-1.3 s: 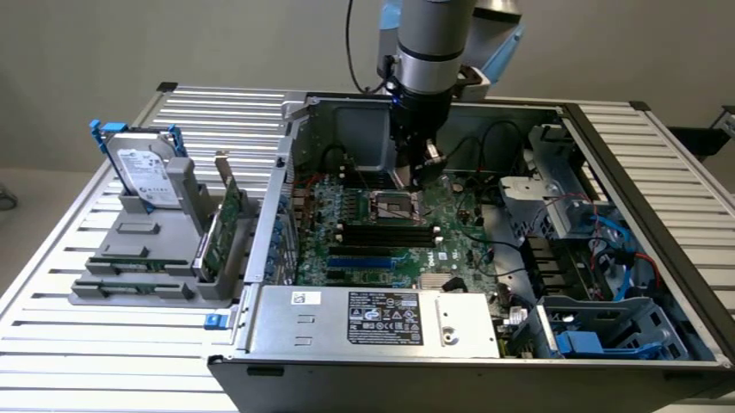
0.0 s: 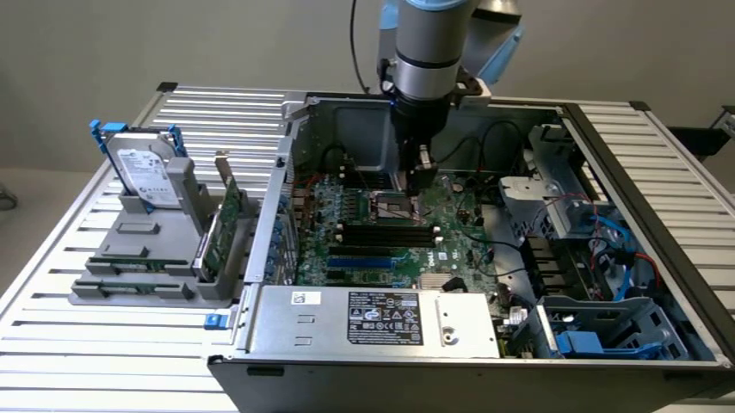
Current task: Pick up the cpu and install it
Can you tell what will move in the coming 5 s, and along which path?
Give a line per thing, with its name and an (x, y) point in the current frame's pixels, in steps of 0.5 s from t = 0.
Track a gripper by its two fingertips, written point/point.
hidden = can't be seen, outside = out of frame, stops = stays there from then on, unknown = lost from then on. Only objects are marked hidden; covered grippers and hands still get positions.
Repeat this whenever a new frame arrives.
square CPU chip: (408, 190) (405, 193) (403, 195) (400, 198) (398, 200) (395, 201) stops
gripper: (412, 194)/(405, 173) (410, 196)/(405, 175) (408, 198)/(404, 178) (404, 200)/(401, 180) (400, 202)/(398, 182) (396, 204)/(395, 184) (392, 206)/(392, 186) stops

